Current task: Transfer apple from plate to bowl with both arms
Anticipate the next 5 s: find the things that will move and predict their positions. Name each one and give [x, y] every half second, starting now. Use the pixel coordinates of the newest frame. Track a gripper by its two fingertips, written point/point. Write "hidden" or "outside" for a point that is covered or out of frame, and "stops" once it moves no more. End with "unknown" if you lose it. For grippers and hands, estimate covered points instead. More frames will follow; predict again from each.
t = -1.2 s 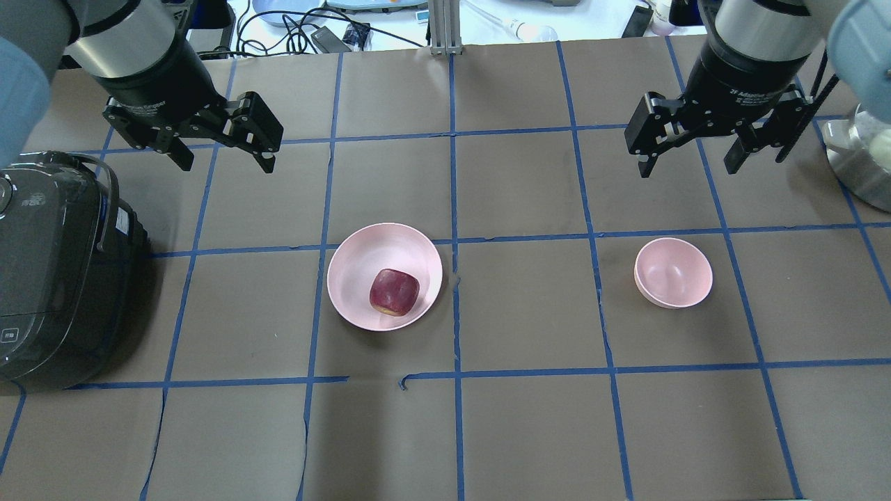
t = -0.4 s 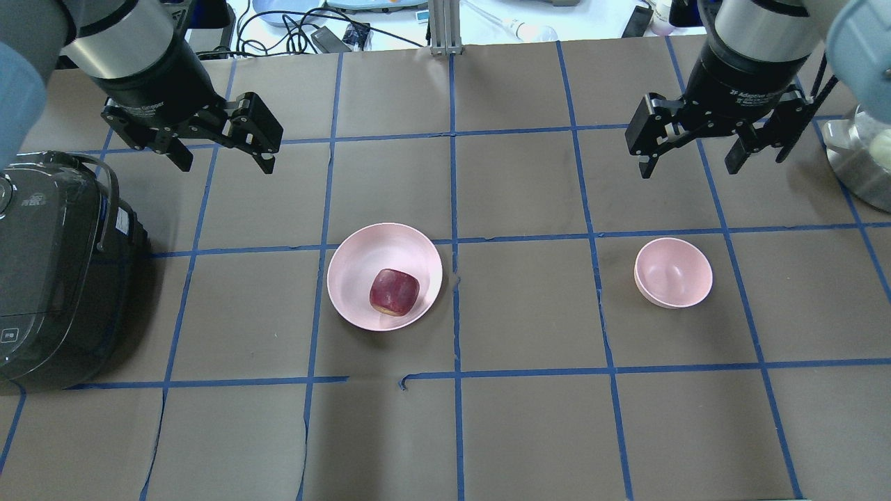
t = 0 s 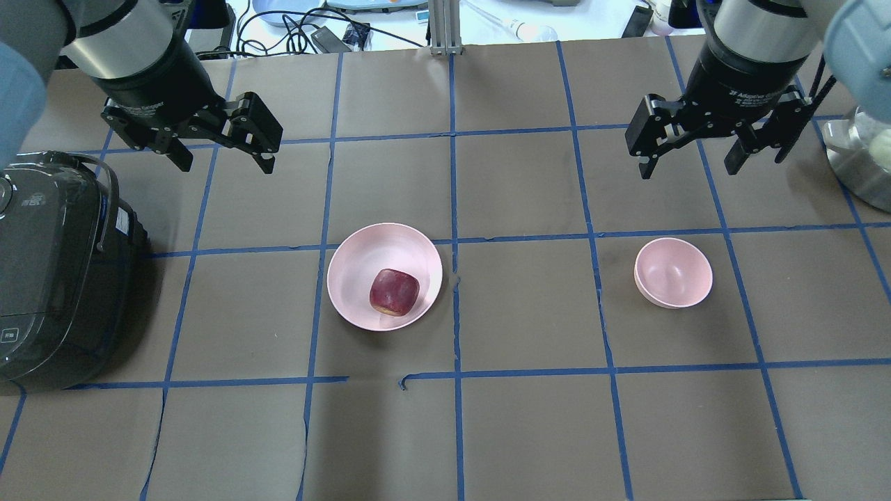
red apple: [394, 291] [394, 291] [394, 291] [394, 291] [394, 291] [394, 291] [394, 291] [395, 268] [398, 243] [401, 238] [407, 238]
small pink bowl: [672, 273] [672, 273] [672, 273] [672, 273] [672, 273] [672, 273] [672, 273] [675, 271] [671, 254] [626, 244] [565, 250]
robot's left gripper: [193, 166]/[269, 167] [196, 173]/[271, 174] [198, 175]/[272, 176] [257, 192]/[328, 193] [339, 252]/[397, 260] [363, 284]/[415, 293] [375, 286]/[418, 294] [375, 267]/[417, 275] [374, 239]/[419, 234] [378, 236]/[423, 227] [384, 239]/[429, 228]
robot's right gripper: [647, 174]/[725, 171] [650, 173]/[729, 170] [651, 172]/[730, 170] [656, 166]/[735, 164] [720, 161]/[793, 158] [721, 194]/[780, 192] [688, 243]/[740, 242] [681, 265]/[722, 263] [705, 252]/[708, 252] [664, 238]/[666, 238] [593, 254]/[595, 255]

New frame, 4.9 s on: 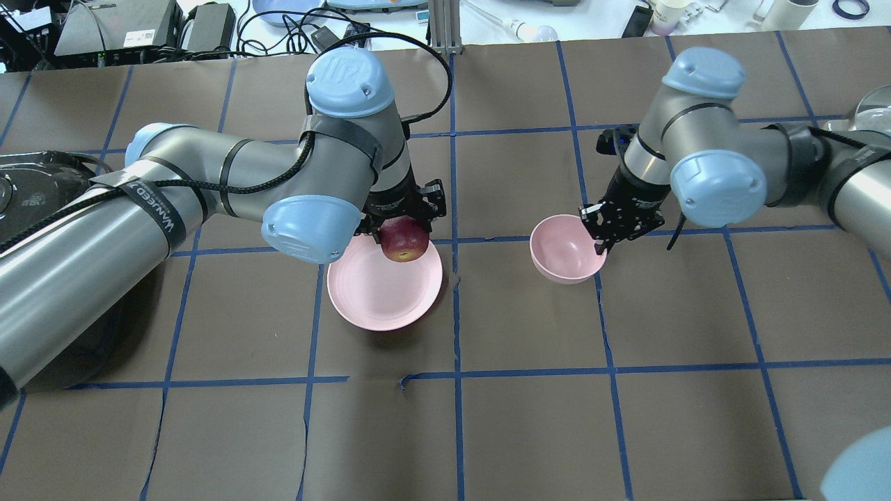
red apple: [404, 238] [429, 242] [481, 250] [534, 259] [549, 265] [544, 260] [543, 265] stops
small pink bowl: [568, 248] [546, 267] stops
robot's left gripper: [381, 238]/[426, 228] [405, 248]/[447, 228] [461, 264]/[496, 233] [518, 272]/[548, 239] [527, 280]/[558, 248] [524, 274]/[556, 243] [519, 269]/[559, 232] [492, 237]/[539, 203] [434, 218]/[501, 193] [353, 207]/[429, 195] [238, 166]/[313, 169]
robot's right gripper: [602, 250]/[604, 250] [572, 270]/[580, 271] [578, 225]/[621, 228] [642, 171]/[703, 174] [656, 165]/[721, 168] [657, 164]/[722, 167] [659, 164]/[724, 167] [658, 162]/[724, 166] [644, 141]/[716, 140] stops

